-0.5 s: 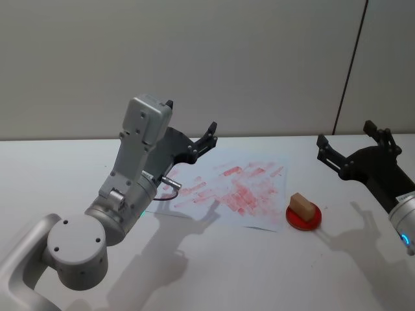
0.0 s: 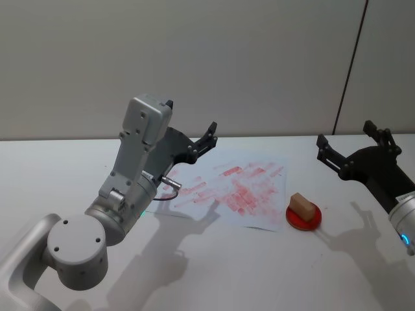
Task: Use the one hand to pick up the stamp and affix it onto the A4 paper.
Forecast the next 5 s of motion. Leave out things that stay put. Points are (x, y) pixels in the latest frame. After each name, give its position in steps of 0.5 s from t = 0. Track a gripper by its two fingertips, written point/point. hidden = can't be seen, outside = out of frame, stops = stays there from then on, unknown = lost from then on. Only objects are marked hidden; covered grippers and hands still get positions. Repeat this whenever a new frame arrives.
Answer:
wooden block stamp: (302, 207) (302, 207) (302, 207) (302, 207) (302, 207) (302, 207) (302, 207) (302, 207) (302, 207) (294, 194) (270, 174)
robot's right gripper: (322, 139)/(366, 126) (322, 139)/(366, 126) (330, 143)/(373, 130) (335, 169)/(377, 155) (319, 195)/(357, 178) (304, 207)/(340, 189) (290, 212)/(324, 193) (290, 211)/(314, 197) (297, 207)/(305, 202) (293, 193)/(301, 189) (262, 170)/(270, 165)

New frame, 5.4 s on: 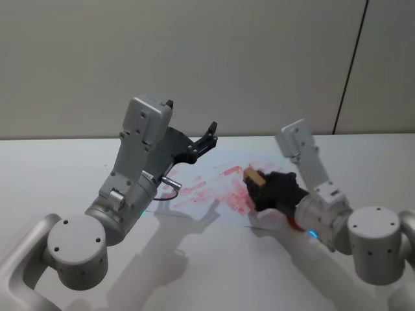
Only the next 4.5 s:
wooden block stamp: (255, 181) (242, 200) (244, 196) (255, 186) (296, 177) (322, 180) (321, 197) (316, 204) (314, 206) (313, 208)
robot's right gripper: (249, 181)/(257, 176) (238, 199)/(245, 194) (237, 201)/(244, 196) (246, 175)/(254, 171) (294, 158)/(302, 155) (320, 181)/(328, 178) (318, 198)/(327, 194) (309, 204)/(316, 200) (296, 208)/(318, 197) (290, 212)/(323, 195)

